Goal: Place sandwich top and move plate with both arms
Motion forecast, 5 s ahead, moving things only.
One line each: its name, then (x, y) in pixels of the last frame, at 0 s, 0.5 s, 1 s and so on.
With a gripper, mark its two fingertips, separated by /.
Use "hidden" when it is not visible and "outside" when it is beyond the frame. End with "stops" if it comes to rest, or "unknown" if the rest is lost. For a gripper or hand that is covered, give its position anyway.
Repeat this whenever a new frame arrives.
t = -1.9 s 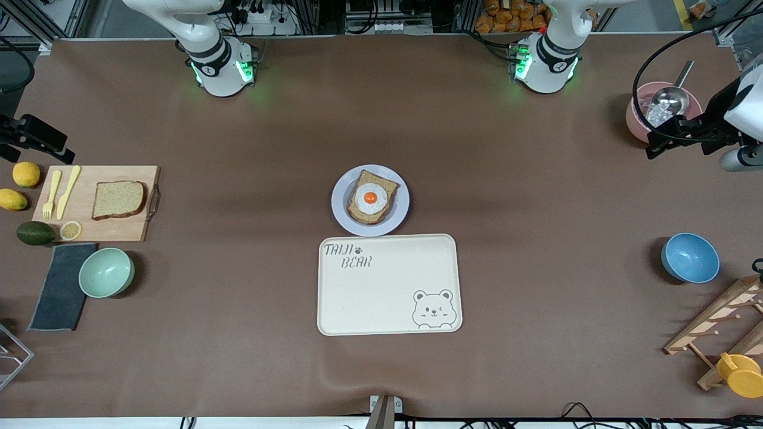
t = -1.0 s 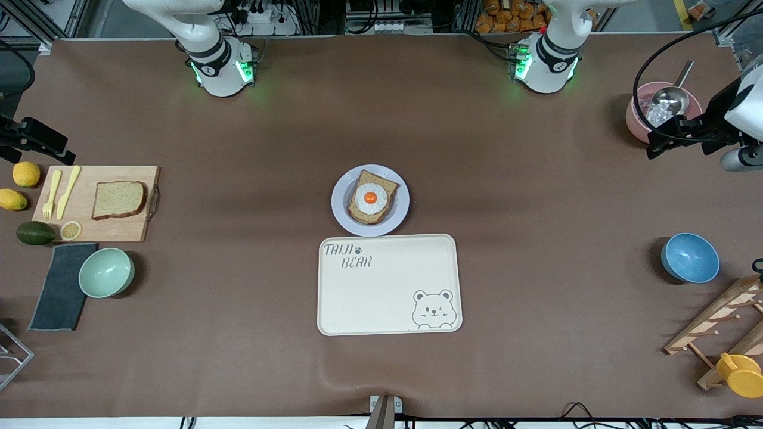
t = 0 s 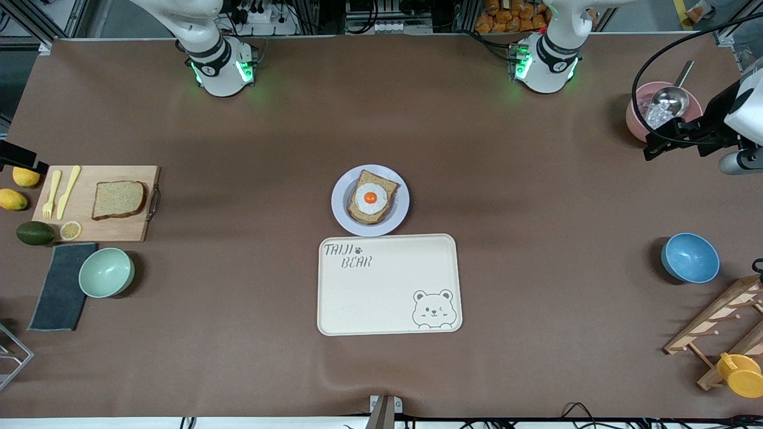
robot's right gripper: (4, 167)/(45, 170) (16, 170)/(52, 174) (23, 184)/(55, 186) (31, 191)/(61, 190) (43, 196)/(72, 195) (59, 198)/(84, 196) (69, 206)/(91, 201) (83, 208)/(101, 203) (88, 205)/(102, 201) (98, 203)/(104, 201) (99, 202)/(101, 202)

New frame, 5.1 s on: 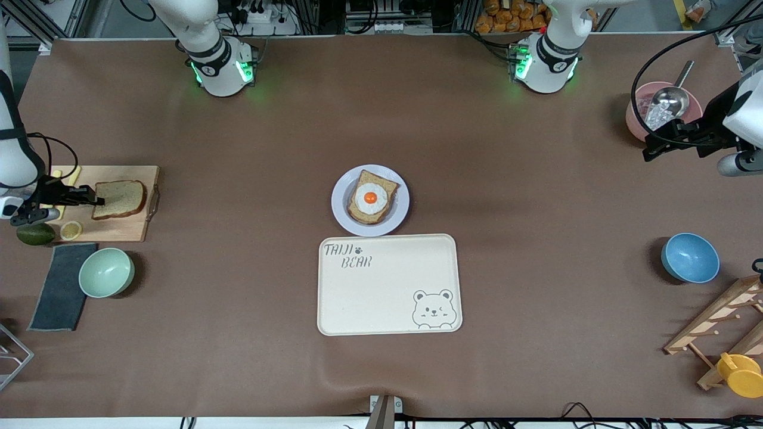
plain bread slice: (119, 199) (122, 201) (122, 196) (132, 193) (150, 192) (174, 191) (208, 194) (240, 195) (270, 195) (306, 195) (329, 196)
robot's right gripper: (99, 202)/(101, 202) (101, 203)/(102, 202) (97, 199)/(99, 198) (106, 198)/(108, 197) (121, 197)/(123, 197) (151, 195)/(152, 194) (186, 197)/(187, 196) (217, 198)/(219, 198) (249, 198)/(251, 198) (280, 197)/(282, 196) (307, 196)/(309, 196)

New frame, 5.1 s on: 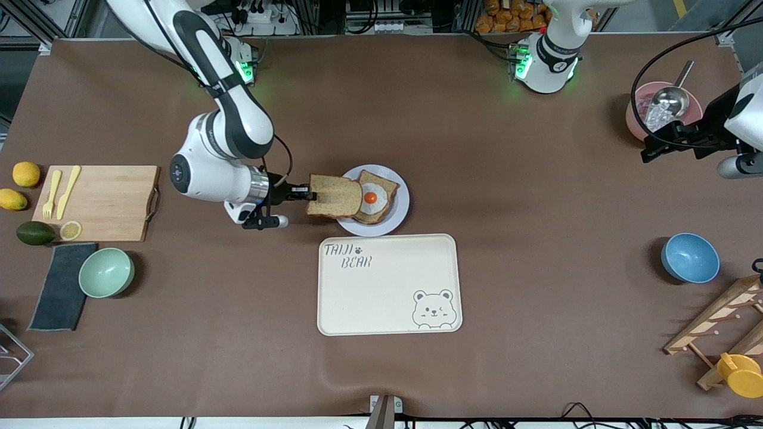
plain bread slice: (334, 197) (352, 197) (362, 195) (366, 194) (369, 196) stops
robot's left gripper: (645, 158)/(694, 154) (645, 158)/(694, 154) (645, 158)/(694, 154) (645, 158)/(694, 154) (645, 158)/(694, 154) (645, 158)/(694, 154) (645, 158)/(694, 154) (644, 160)/(693, 156) (635, 159)/(681, 156) (603, 165)/(640, 172) (560, 189)/(586, 202)
robot's right gripper: (312, 197)/(314, 196) (333, 195)/(334, 194) (342, 195)/(344, 194) (345, 194)/(347, 193) (346, 194)/(348, 194) (346, 194)/(356, 194) (338, 192)/(359, 193) (325, 197)/(346, 198) (297, 204)/(318, 206) (257, 216)/(279, 218) (227, 223)/(249, 224)

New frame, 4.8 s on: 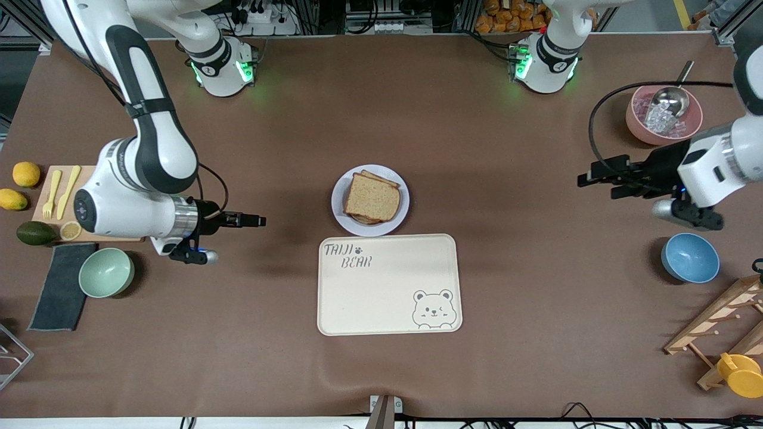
robot's left gripper: (581, 182)/(612, 193) (539, 197)/(560, 211) (488, 205)/(502, 217) (461, 197)/(469, 208) (443, 195)/(447, 205) (427, 201)/(431, 208) (416, 203)/(420, 208) (407, 203)/(411, 208) (404, 203)/(408, 207) stops
robot's right gripper: (242, 220)/(265, 221) (204, 227)/(227, 227) (162, 227)/(189, 224) (84, 206)/(124, 201) (55, 192)/(99, 186) (24, 159)/(74, 152) (18, 152)/(71, 146) (14, 149)/(68, 143) (20, 146)/(71, 147) (30, 152)/(79, 154) (30, 152)/(79, 154)

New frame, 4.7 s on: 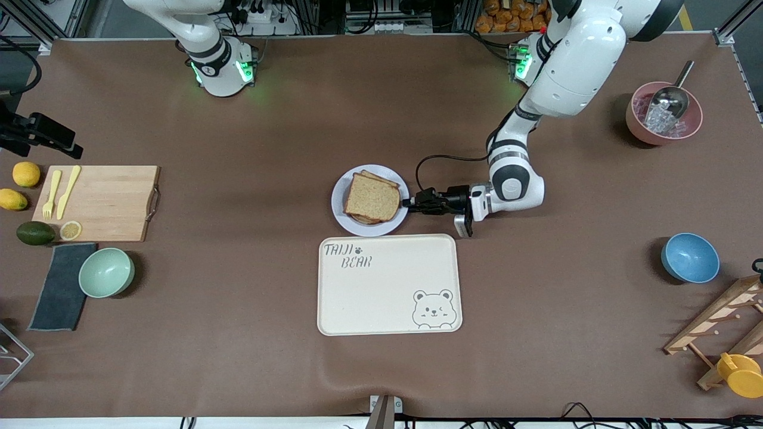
plain bread slice: (373, 198) (372, 197) (369, 198) (362, 202) (358, 206) (362, 213) (373, 231) (387, 258) (398, 277) (403, 283) (408, 283)
round white plate: (371, 200) (370, 200) (368, 201) (361, 205) (356, 210) (359, 216) (370, 233) (383, 259) (394, 275) (400, 281) (403, 282)
bread slice with fried egg: (372, 198) (371, 198) (369, 199) (362, 203) (358, 207) (361, 214) (372, 231) (385, 256) (395, 273) (400, 278) (404, 280)
robot's left gripper: (403, 204)/(405, 207) (401, 205)/(402, 208) (400, 207)/(400, 208) (391, 210)/(391, 210) (390, 214)/(390, 214) (396, 219)/(396, 220) (411, 234)/(411, 234) (422, 257)/(422, 258) (433, 273)/(433, 273) (436, 275)/(436, 275) (441, 279)/(441, 279)

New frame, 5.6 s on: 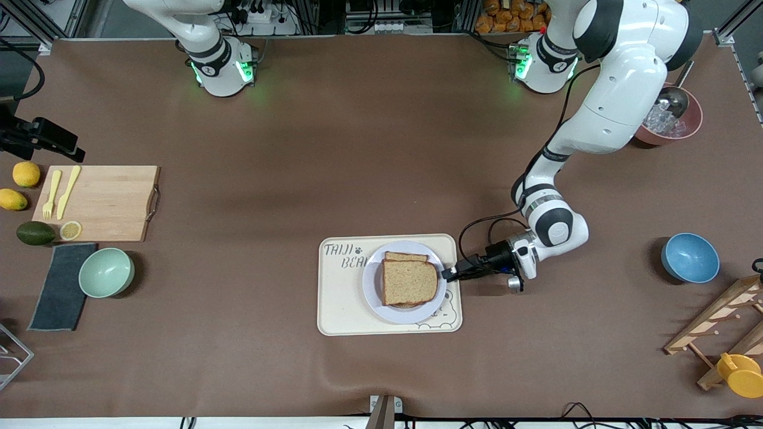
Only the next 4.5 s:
robot's left gripper: (443, 277)/(446, 280) (455, 277)/(462, 281) (458, 276)/(469, 278) (491, 275)/(514, 279) (543, 258)/(578, 263) (604, 224)/(647, 229) (643, 187)/(693, 191) (662, 162)/(716, 164) stops

